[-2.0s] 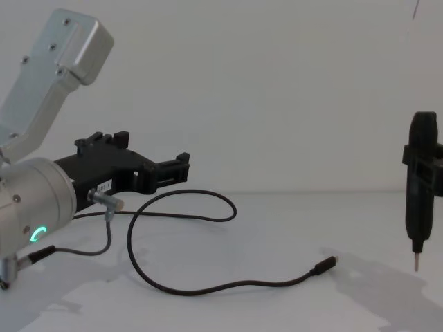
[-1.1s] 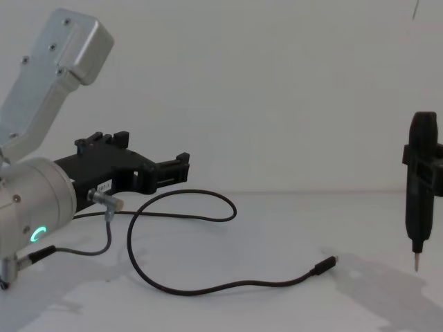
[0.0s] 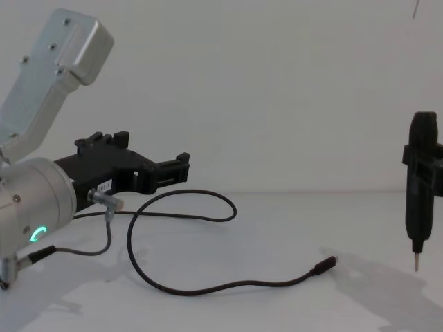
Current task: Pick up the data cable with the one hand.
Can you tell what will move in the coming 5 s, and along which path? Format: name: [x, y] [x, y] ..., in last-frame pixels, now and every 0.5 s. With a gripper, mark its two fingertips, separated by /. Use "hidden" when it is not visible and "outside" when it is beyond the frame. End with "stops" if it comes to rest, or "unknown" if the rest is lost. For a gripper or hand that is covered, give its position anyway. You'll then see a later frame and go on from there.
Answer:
left gripper: [125, 138]/[186, 160] [98, 142]/[159, 167] [74, 162]/[126, 196] [80, 179]/[124, 215] [113, 183]/[151, 221] [147, 199]/[179, 240] [167, 221]/[199, 262] [192, 237]/[223, 279] [214, 251]/[246, 293] [231, 259]/[261, 286] [244, 273]/[258, 286]

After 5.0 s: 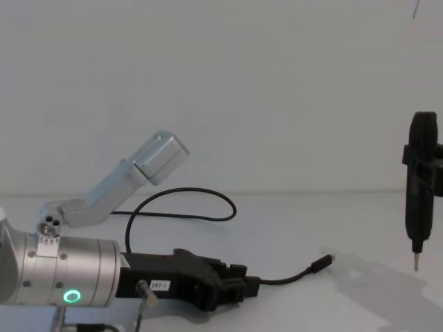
black data cable: [170, 243] [166, 248] [155, 236] [144, 223] [141, 220] [151, 230] [157, 238] stops
black voltage tester pen: [421, 183] [421, 183] [421, 183] [421, 183] [418, 178] [413, 166] [398, 148] [369, 124] [342, 118] [343, 130] [349, 139]
left gripper: [244, 273]/[258, 286] [248, 284]/[255, 293] [223, 258]/[229, 266] [197, 232]/[203, 239] [187, 222]/[192, 229] [200, 237]/[203, 245] [209, 248]/[211, 257] [211, 251]/[213, 261] stops
right gripper: [407, 155]/[433, 152] [407, 155]/[433, 152] [407, 155]/[433, 152] [407, 155]/[433, 152] [405, 150]/[432, 148] [401, 137]/[427, 136] [389, 117]/[415, 117] [365, 91]/[389, 92] [341, 84]/[364, 85] [340, 96]/[363, 97] [345, 105]/[368, 106]

